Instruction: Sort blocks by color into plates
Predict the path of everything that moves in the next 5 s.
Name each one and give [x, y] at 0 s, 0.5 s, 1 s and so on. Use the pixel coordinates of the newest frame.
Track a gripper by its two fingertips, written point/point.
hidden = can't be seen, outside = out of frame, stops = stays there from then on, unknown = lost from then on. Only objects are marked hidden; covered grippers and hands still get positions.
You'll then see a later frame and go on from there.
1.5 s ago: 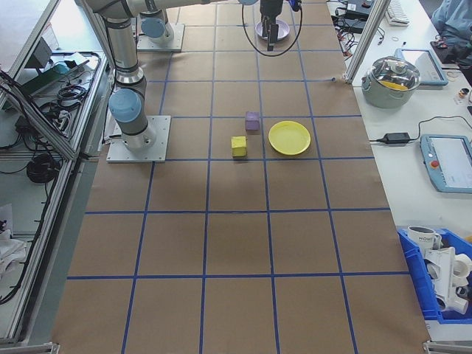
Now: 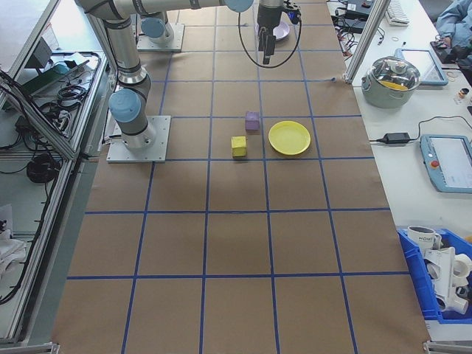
yellow block: [239, 146] [239, 146] [239, 146] [239, 146] [239, 146] [239, 146] [249, 141] [274, 130] [299, 118] [296, 124] [292, 129]
robot's right gripper: [262, 52]/[266, 64] [266, 62]/[270, 76] [262, 98]/[265, 113] [250, 117]/[254, 132] [241, 127]/[244, 143] [240, 133]/[243, 149] [243, 147]/[243, 148] [257, 139]/[258, 140] [304, 116]/[305, 117] [304, 119]/[306, 122] [292, 120]/[298, 135]

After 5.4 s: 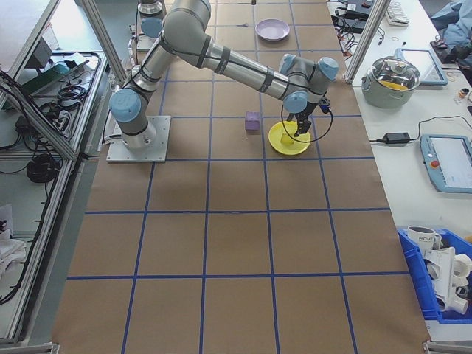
purple block: [252, 121] [252, 121] [252, 121] [252, 121] [252, 121] [256, 112] [259, 101] [252, 81] [246, 61] [246, 69] [246, 69]
robot's right gripper: [290, 121]/[297, 136] [290, 120]/[297, 134] [280, 101]/[284, 115] [258, 107]/[260, 121] [253, 115]/[254, 124] [253, 119]/[254, 122] [262, 97]/[262, 99] [258, 66]/[258, 69] [249, 53]/[248, 65] [249, 54]/[248, 66] [272, 41]/[273, 55]

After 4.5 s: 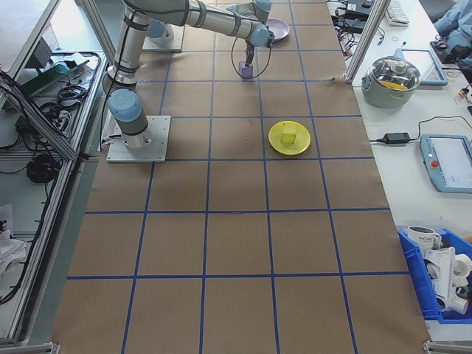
purple block: [246, 69] [246, 69] [246, 69] [246, 69] [245, 69] [244, 67] [243, 65] [244, 59] [253, 36] [263, 21] hidden
robot's left gripper: outside/[256, 8] outside/[256, 9] [259, 18]/[262, 28] [254, 49]/[257, 59] [251, 58]/[253, 69] [249, 62]/[250, 73] [248, 73]/[248, 73] [244, 64]/[244, 64] [257, 38]/[257, 38] [264, 22]/[264, 22] [272, 17]/[272, 17]
robot's right gripper: [249, 54]/[248, 66] [272, 41]/[273, 55] [281, 42]/[285, 58] [269, 39]/[277, 53] stops

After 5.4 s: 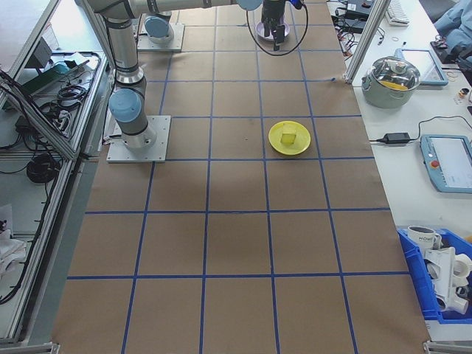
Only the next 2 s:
robot's left gripper: [281, 15]/[279, 24] [282, 17]/[280, 27] [276, 4]/[275, 14] outside outside

